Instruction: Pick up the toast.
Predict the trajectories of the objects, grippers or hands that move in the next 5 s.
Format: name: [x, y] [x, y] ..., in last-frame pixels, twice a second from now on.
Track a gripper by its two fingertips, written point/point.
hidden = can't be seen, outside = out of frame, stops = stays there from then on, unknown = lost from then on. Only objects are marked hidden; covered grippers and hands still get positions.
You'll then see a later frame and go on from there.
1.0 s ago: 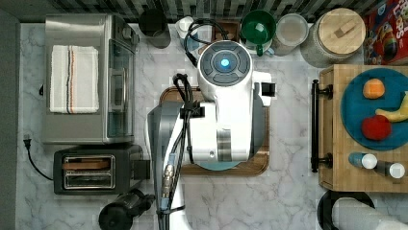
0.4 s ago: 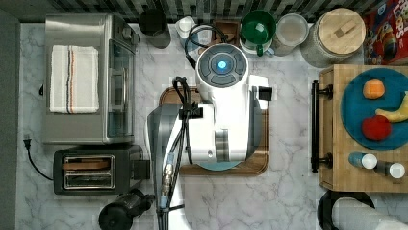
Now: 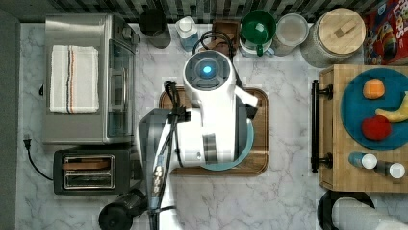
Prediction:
gripper: [215, 120]/[213, 115] [182, 130]/[180, 124] [141, 149]/[137, 130] [108, 171]/[101, 137] [89, 178]/[86, 144] [75, 181]/[77, 148] [86, 181]/[90, 154] [92, 173]/[94, 161] [83, 169]/[85, 159] [80, 176]/[81, 165] [73, 166]/[72, 154]

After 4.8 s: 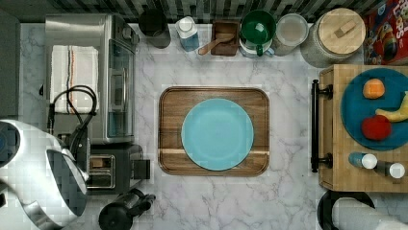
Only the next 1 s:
gripper: [74, 171]/[75, 160] [90, 162]/[87, 150] [150, 144]/[148, 132]

